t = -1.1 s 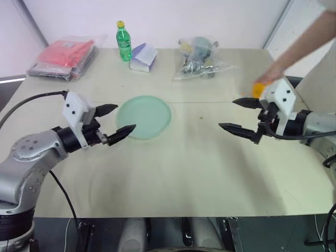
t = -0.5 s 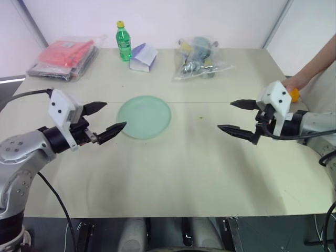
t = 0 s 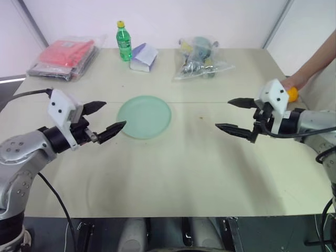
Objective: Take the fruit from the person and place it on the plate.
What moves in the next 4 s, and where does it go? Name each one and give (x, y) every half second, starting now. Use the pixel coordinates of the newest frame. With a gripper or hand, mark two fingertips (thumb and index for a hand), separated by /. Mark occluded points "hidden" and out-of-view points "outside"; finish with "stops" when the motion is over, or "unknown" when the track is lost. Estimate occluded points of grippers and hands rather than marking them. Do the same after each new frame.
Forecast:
orange-yellow fruit: (289, 94) (216, 87) (144, 81) (144, 82) (144, 80) (143, 78) (146, 91) (144, 114) (147, 119)
left gripper: (107, 103)/(127, 121) (109, 98)/(130, 118) (114, 89)/(135, 110) (123, 74)/(144, 96) (129, 74)/(147, 91) (136, 75)/(150, 87) (139, 87)/(152, 100) (137, 109)/(150, 120) (135, 99)/(153, 112)
right gripper: (227, 102)/(215, 124) (226, 101)/(213, 122) (222, 97)/(208, 117) (211, 89)/(196, 106) (211, 90)/(196, 107) (212, 91)/(195, 108) (211, 93)/(195, 110) (210, 101)/(194, 119) (209, 105)/(193, 123)
human hand: (282, 90)/(280, 89) (212, 82)/(212, 83) (142, 75)/(146, 78) (143, 75)/(146, 78) (143, 73)/(146, 76) (142, 71)/(146, 74) (213, 77)/(213, 73) (259, 81)/(260, 86) (257, 80)/(260, 86)

